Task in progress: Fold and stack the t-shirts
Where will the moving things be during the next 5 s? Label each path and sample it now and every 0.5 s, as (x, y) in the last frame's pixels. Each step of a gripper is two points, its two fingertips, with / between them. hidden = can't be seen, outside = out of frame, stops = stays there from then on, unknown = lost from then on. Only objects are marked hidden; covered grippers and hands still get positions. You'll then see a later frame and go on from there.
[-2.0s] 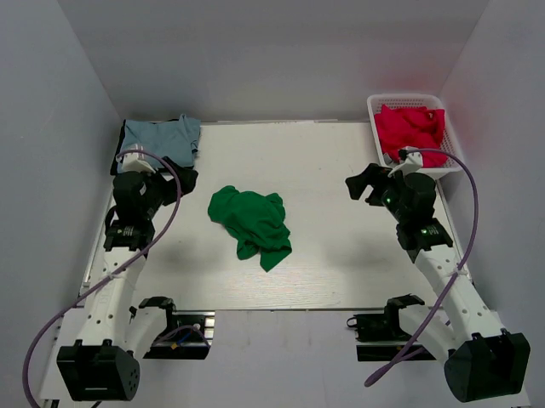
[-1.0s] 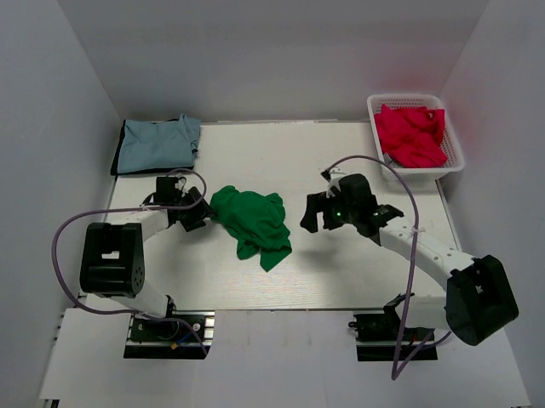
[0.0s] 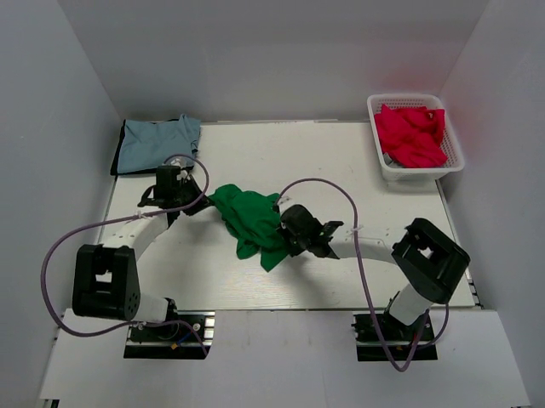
green t-shirt: (254, 222) (255, 201) (251, 160) (279, 89) (273, 146) (273, 189) (273, 192) (273, 192) (276, 192) (294, 198) (290, 200)
robot's left gripper: (213, 202)/(213, 202) (205, 165)/(205, 165) (207, 99)/(207, 99) (200, 22)/(200, 22) (214, 150)/(214, 150) (224, 239)/(225, 238) (196, 233)/(216, 219) (206, 226)/(226, 212) (208, 215)/(228, 201) (207, 213)/(227, 200) (197, 218)/(219, 205)
robot's right gripper: (287, 245)/(287, 245) (308, 188)/(308, 188) (326, 126)/(326, 126) (360, 21)/(360, 21) (329, 154)/(329, 154) (321, 248)/(321, 248) (309, 253)/(331, 248) (334, 234)/(358, 238) (338, 233)/(338, 233) (366, 233)/(366, 233) (347, 221)/(374, 227)

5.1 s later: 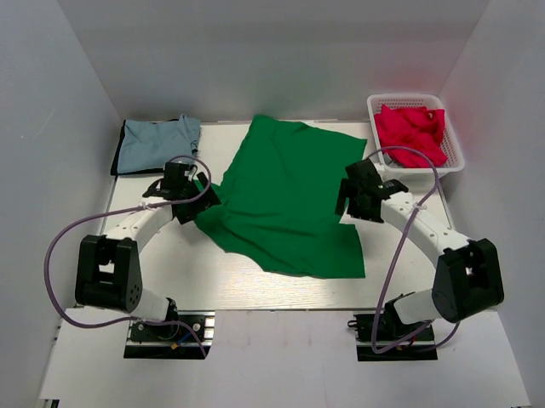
green t-shirt: (290, 201) (289, 201) (285, 201) (287, 216) (290, 218) (285, 217) (274, 215) (273, 216) (274, 213) (278, 197) (278, 197)
robot's left gripper: (198, 216)/(220, 202) (205, 209)/(226, 196) (204, 178)/(225, 168) (219, 161)/(241, 154) (221, 197)/(245, 189) (215, 209)/(239, 199) (192, 201)/(216, 194) (212, 163)/(237, 158) (223, 158)/(245, 153) (227, 144)/(247, 137) (225, 156)/(248, 151)
robot's right gripper: (342, 213)/(369, 218) (316, 180)/(339, 181) (326, 206)/(349, 211) (312, 250)/(337, 253) (325, 194)/(350, 201) (329, 194)/(352, 201) (333, 209)/(356, 216) (332, 180)/(356, 186) (326, 175)/(348, 181) (328, 155)/(350, 161) (323, 157)/(346, 159)

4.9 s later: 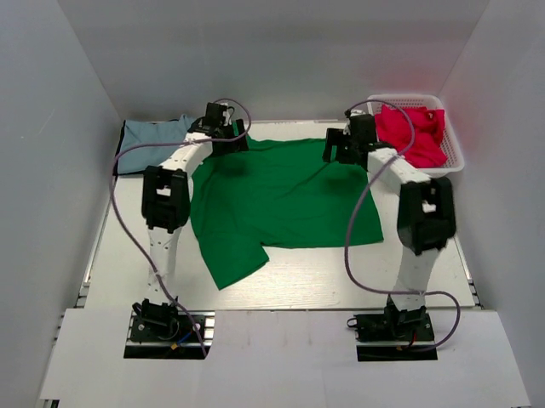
green t-shirt: (278, 197) (278, 197) (278, 197) (278, 197) (278, 197) (278, 197) (278, 199) (282, 211) (286, 204) (288, 195) (289, 187)
robot's left gripper: (225, 153)/(248, 149) (211, 256)/(236, 247) (210, 287)/(234, 277) (218, 293)/(230, 289) (227, 290)/(227, 290) (227, 290)/(227, 290) (226, 293)/(226, 293) (224, 296)/(224, 296) (244, 231)/(244, 231) (239, 185)/(239, 185) (225, 170)/(225, 170)
robot's right gripper: (324, 157)/(346, 158) (325, 190)/(347, 195) (329, 187)/(350, 194) (331, 194)/(351, 203) (342, 212)/(364, 223) (360, 233)/(382, 246) (377, 238)/(377, 238) (382, 256)/(382, 256) (380, 236)/(380, 236) (379, 209)/(379, 209) (384, 202)/(384, 202)

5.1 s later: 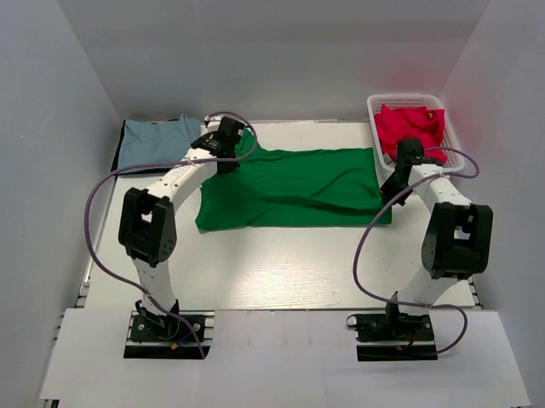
green t-shirt: (289, 186) (289, 186) (289, 186) (289, 186) (288, 186) (286, 187) (280, 189) (278, 194) (273, 219) (271, 229) (271, 229)
robot's left gripper: (224, 169)/(224, 169) (214, 158)/(237, 153) (207, 193)/(232, 184) (213, 217)/(236, 206) (209, 216)/(232, 205) (200, 220)/(224, 209) (198, 223)/(222, 213) (201, 224)/(224, 212) (189, 267)/(213, 252) (196, 201)/(220, 187) (203, 167)/(224, 160)
robot's right gripper: (385, 203)/(385, 203) (376, 193)/(388, 202) (355, 193)/(378, 204) (304, 208)/(325, 213) (306, 198)/(328, 205) (324, 185)/(347, 193) (337, 191)/(362, 198) (340, 209)/(363, 218) (345, 246)/(369, 256) (342, 197)/(366, 205) (340, 182)/(363, 190)

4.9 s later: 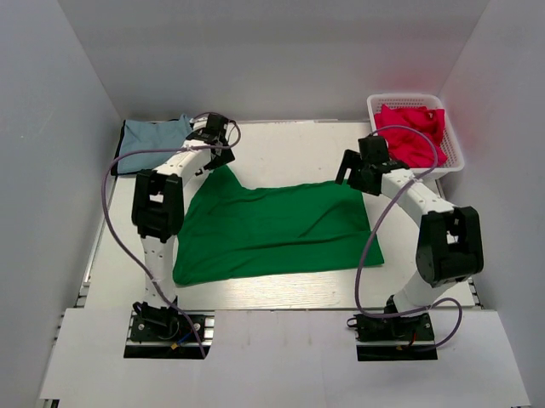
green t-shirt: (271, 229) (271, 229) (271, 229) (271, 229) (270, 226) (270, 226) (272, 233) (274, 238) stops
robot's left gripper: (202, 172)/(224, 163) (211, 168)/(224, 166) (219, 167)/(219, 167) (216, 165)/(216, 165) (214, 160)/(214, 160) (211, 156)/(211, 156) (202, 201)/(202, 201) (194, 230)/(194, 230) (185, 268)/(206, 255) (199, 235)/(224, 220) (206, 235)/(230, 223)
robot's right gripper: (339, 182)/(363, 189) (345, 182)/(369, 190) (346, 178)/(370, 186) (343, 178)/(363, 185) (353, 179)/(354, 179) (356, 179)/(356, 179) (359, 191)/(359, 191) (365, 195)/(365, 195) (362, 219)/(381, 227) (342, 203)/(366, 210) (324, 221)/(346, 226)

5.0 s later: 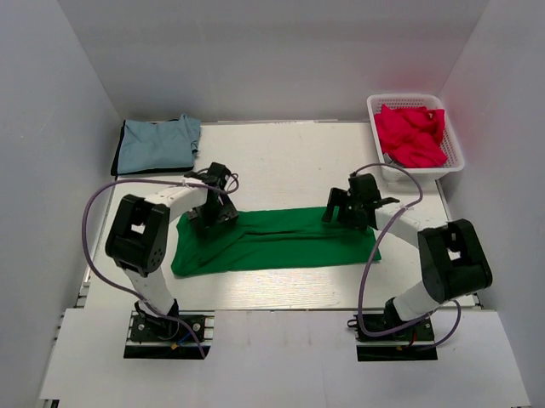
green t-shirt: (274, 241) (285, 214) (285, 213) (283, 210) (283, 210) (283, 210) (283, 210) (283, 210) (281, 207) (278, 185) (278, 177)
robot's left gripper: (206, 236)/(230, 225) (232, 178)/(254, 169) (279, 142)/(295, 134) (271, 136)/(288, 128) (256, 93)/(281, 88) (245, 268)/(270, 267) (255, 291)/(270, 292) (262, 287)/(265, 287) (266, 283)/(266, 283) (271, 232)/(271, 232) (258, 190)/(258, 190)
robot's right gripper: (323, 219)/(346, 224) (312, 238)/(335, 241) (275, 280)/(293, 270) (280, 275)/(300, 264) (301, 252)/(326, 249) (316, 262)/(341, 259) (313, 278)/(336, 274) (315, 277)/(331, 275) (318, 274)/(318, 274) (309, 226)/(309, 226) (302, 182)/(302, 182)

